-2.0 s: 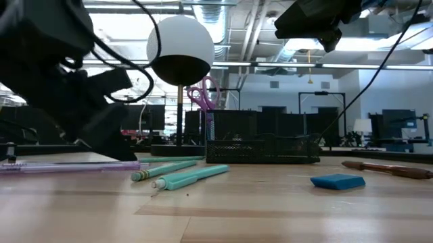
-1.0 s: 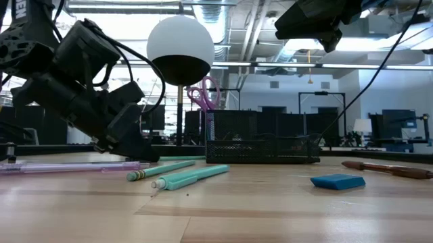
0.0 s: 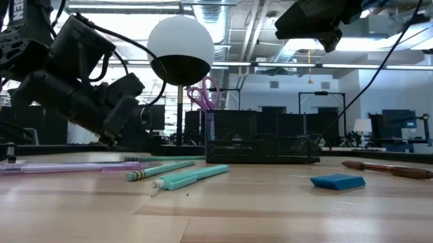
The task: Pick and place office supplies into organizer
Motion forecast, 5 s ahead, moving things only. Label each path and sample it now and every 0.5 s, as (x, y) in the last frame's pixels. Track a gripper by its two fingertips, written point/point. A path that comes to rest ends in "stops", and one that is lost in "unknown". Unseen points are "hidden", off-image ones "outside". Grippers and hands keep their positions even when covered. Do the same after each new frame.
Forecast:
green pencil: (166, 159) (166, 159) (166, 159) (166, 159) (166, 158) (170, 158) (177, 143) (176, 116) (181, 83) (186, 50) (198, 70)
robot's left gripper: (164, 150)/(164, 150) (159, 149)/(162, 153) (136, 169)/(145, 173) (139, 169)/(146, 172) (145, 170)/(146, 171) (159, 159)/(159, 159) (165, 141)/(166, 141) (158, 112)/(158, 112) (145, 58)/(145, 58) (163, 20)/(163, 20) (194, 52)/(194, 52)
robot's right gripper: (277, 28)/(277, 35) (276, 28)/(276, 35) (273, 31)/(274, 38) (273, 31)/(273, 38) (273, 30)/(274, 38) (272, 29)/(272, 36) (264, 32)/(265, 39) (263, 30)/(264, 37) (264, 29)/(264, 36) (263, 26)/(263, 33) (263, 23)/(264, 31)

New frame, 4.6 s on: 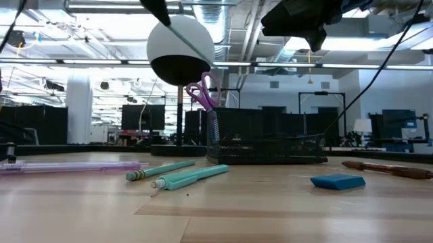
green pencil: (187, 43) (201, 77) (214, 111) (217, 118) stops
robot's left gripper: (169, 26)/(169, 26) (196, 63)/(196, 63) (200, 94)/(199, 94) (201, 77)/(200, 77) (184, 3)/(185, 1) (153, 29)/(156, 28) (141, 66)/(144, 66) stops
robot's right gripper: (263, 25)/(263, 32) (264, 22)/(265, 31) (273, 36)/(274, 44) (275, 40)/(276, 48) (308, 58)/(310, 64) (331, 78)/(335, 82) (358, 134)/(363, 136) (352, 142)/(356, 144) (353, 158)/(356, 158) (347, 157)/(352, 158) (341, 170)/(347, 171)

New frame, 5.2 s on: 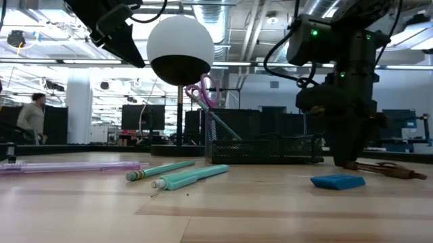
brown pen: (384, 170) (337, 140) (291, 111) (251, 87) (239, 95) (231, 120) stops
robot's left gripper: (141, 66)/(143, 66) (141, 66)/(143, 66) (143, 63)/(146, 63) (154, 54)/(158, 53) (154, 54)/(157, 53) (152, 56)/(155, 55) (153, 56)/(155, 56) (136, 68)/(136, 63) (34, 123)/(30, 119) (14, 139)/(11, 131) (11, 147)/(9, 136)
robot's right gripper: (342, 167)/(348, 168) (348, 174)/(351, 174) (278, 118)/(279, 119) (230, 56)/(231, 57) (227, 72)/(228, 72) (218, 102)/(220, 102) (217, 89)/(222, 91) (226, 30)/(229, 40) (228, 34)/(229, 43) (229, 39)/(230, 47) (229, 40)/(230, 47)

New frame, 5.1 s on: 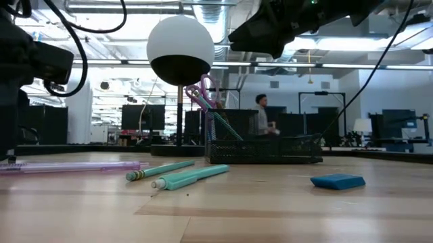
green pencil: (219, 117) (219, 117) (219, 117) (219, 117) (219, 117) (226, 118) (239, 119) (251, 121) stops
brown pen: (229, 122) (229, 122) (229, 122) (229, 122) (229, 122) (235, 123) (245, 124) (256, 125) stops
black mesh desk organizer: (260, 140) (260, 140) (260, 140) (260, 140) (260, 140) (266, 141) (277, 141) (287, 141) stops
binder clip: (12, 161) (12, 161) (12, 161) (13, 161) (78, 136) (148, 121) (191, 123) (235, 124) hidden hidden hidden
robot's left gripper: (10, 148)/(9, 137) (3, 163)/outside (5, 173)/(4, 169) (8, 172)/(11, 171) (75, 143)/(79, 142) (193, 80)/(196, 74) (230, 102)/(234, 99) (253, 112)/(258, 112) (251, 92)/(258, 93) (268, 78)/(276, 78) (278, 105)/(286, 109)
robot's right gripper: (229, 40)/(231, 48) (230, 42)/(231, 49) (230, 42)/(231, 49) (230, 43)/(231, 49) (227, 35)/(229, 42) (231, 39)/(232, 46) (234, 52)/(238, 57) (238, 60)/(241, 63) (243, 56)/(248, 59) (261, 25)/(267, 29) (261, 28)/(267, 31)

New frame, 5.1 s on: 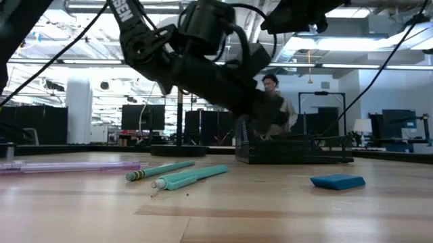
robot's left gripper: (277, 112)/(285, 117) (269, 124)/(277, 132) (273, 119)/(284, 129) (247, 113)/(256, 122) (171, 41)/(179, 49) (143, 19)/(151, 18) (139, 23)/(147, 22) stops
robot's right gripper: (261, 28)/(267, 32) (262, 30)/(268, 33) (262, 31)/(268, 34) (281, 22)/(285, 26) (301, 2)/(301, 10) outside/(301, 6) (359, 46)/(327, 65) (421, 77)/(362, 103) (398, 158)/(367, 169) outside outside

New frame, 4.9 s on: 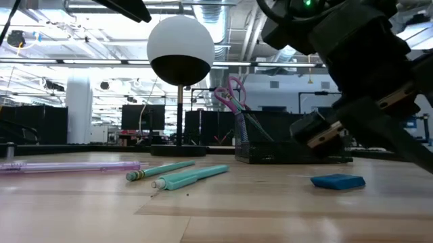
blue eraser: (338, 182) (338, 182) (338, 182) (338, 182) (338, 182) (334, 181) (330, 180) stops
robot's right gripper: outside outside outside/(403, 146) outside outside (418, 185)/(390, 188) (363, 162)/(349, 164) (324, 120)/(317, 130) (311, 148)/(308, 153) (341, 157)/(344, 157) (328, 154)/(332, 157)

